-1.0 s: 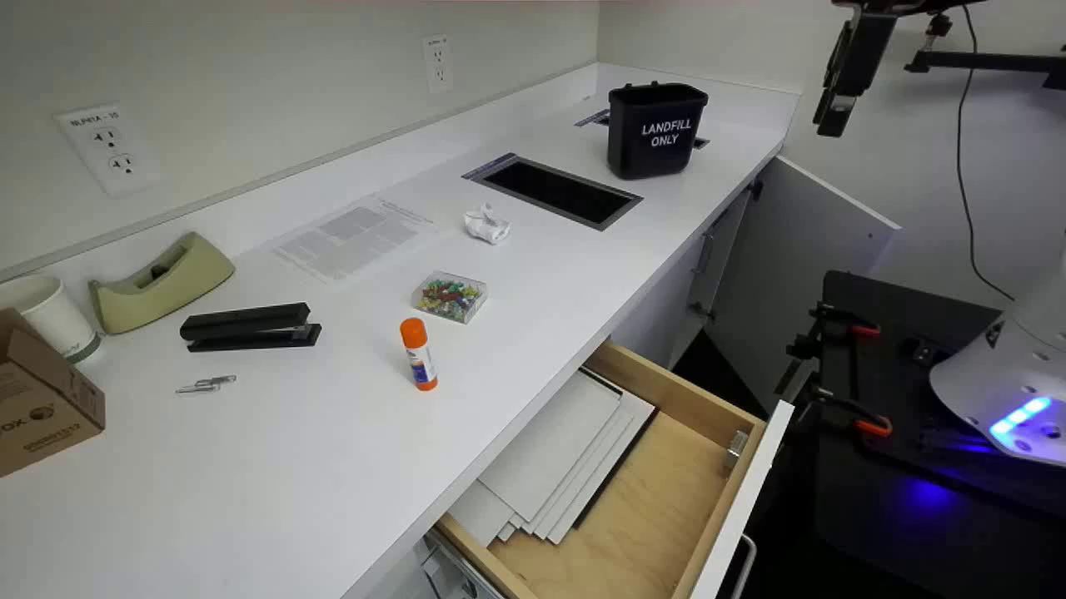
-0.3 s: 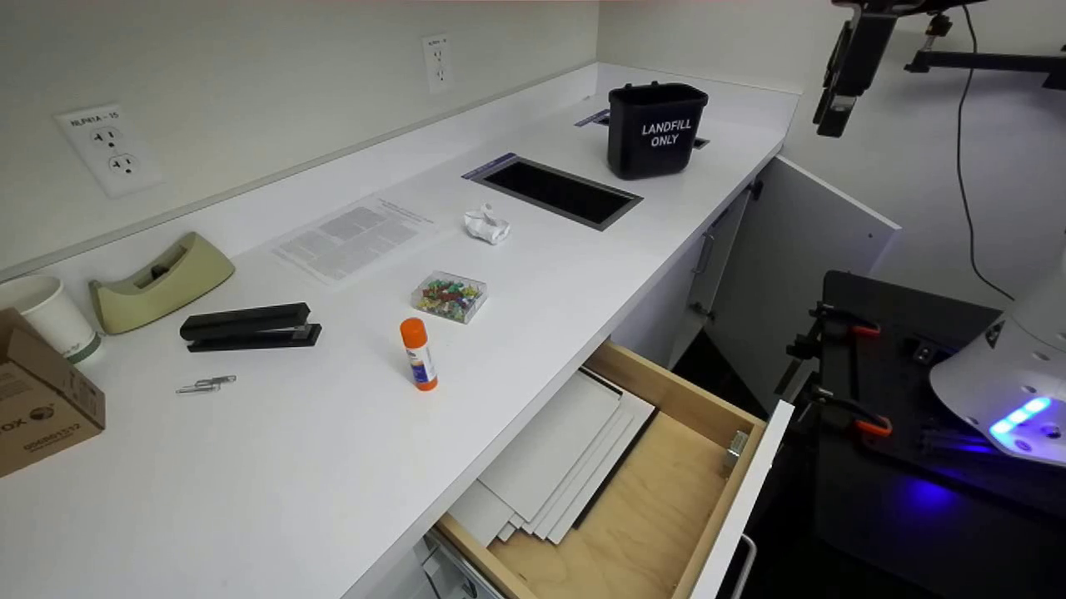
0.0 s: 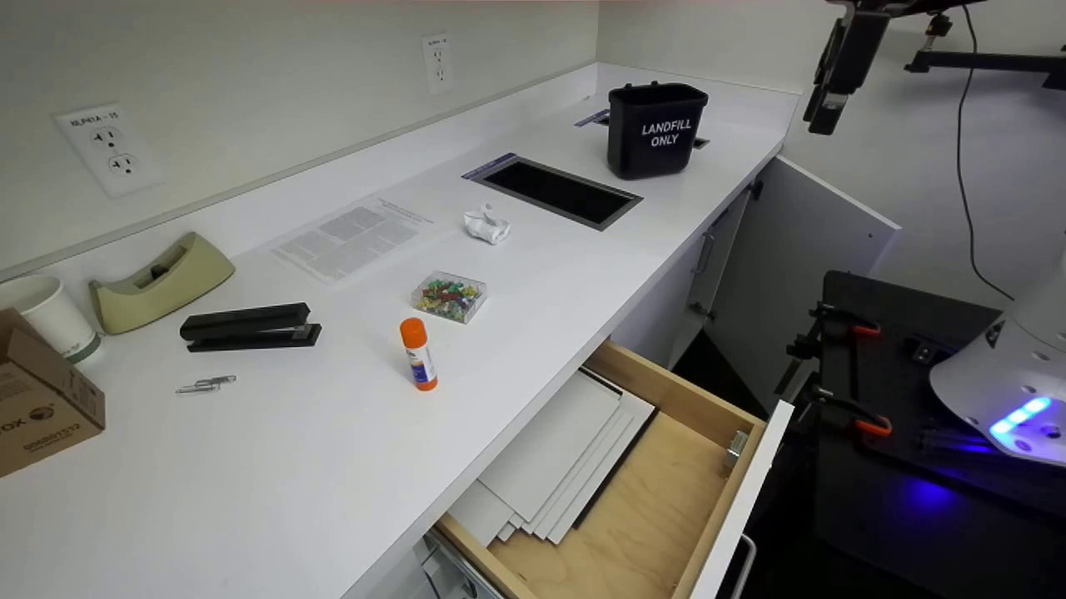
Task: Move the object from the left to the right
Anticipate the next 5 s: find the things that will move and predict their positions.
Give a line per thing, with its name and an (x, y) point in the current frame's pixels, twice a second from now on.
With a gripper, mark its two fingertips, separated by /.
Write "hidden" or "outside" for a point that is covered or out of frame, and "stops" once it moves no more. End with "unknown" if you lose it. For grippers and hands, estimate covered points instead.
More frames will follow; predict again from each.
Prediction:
clear box of colorful push pins: (450, 296) (450, 296) (450, 296) (450, 296) (450, 296) (450, 296) (450, 296) (450, 296) (450, 296) (449, 292) (468, 260)
gripper: (810, 123)/(817, 133) (680, 140)/(679, 163) (615, 162)/(610, 190) (591, 176)/(575, 202) (527, 223)/(495, 249) (494, 245)/(460, 274) (476, 259)/(444, 290) (466, 270)/(439, 304) (463, 284)/(442, 310) (457, 283)/(440, 310) (469, 249)/(471, 274)

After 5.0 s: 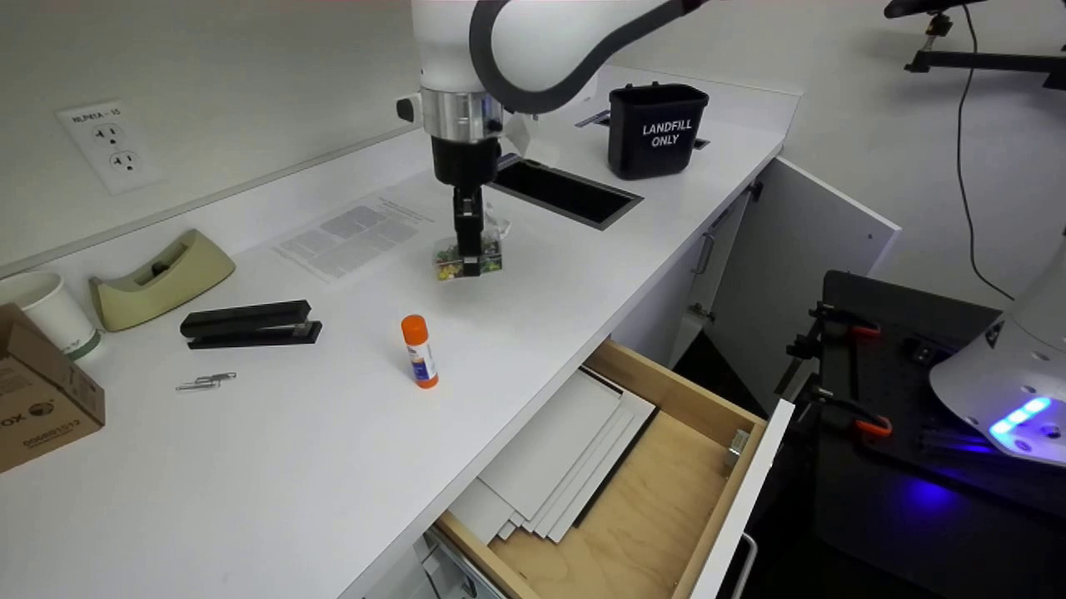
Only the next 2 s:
clear box of colorful push pins: (468, 260) (484, 254) (500, 248) (527, 254) (538, 269)
gripper: (469, 249)/(471, 274) (489, 233)/(497, 257) (494, 236)/(501, 260) (527, 244)/(535, 266) (535, 257)/(547, 280)

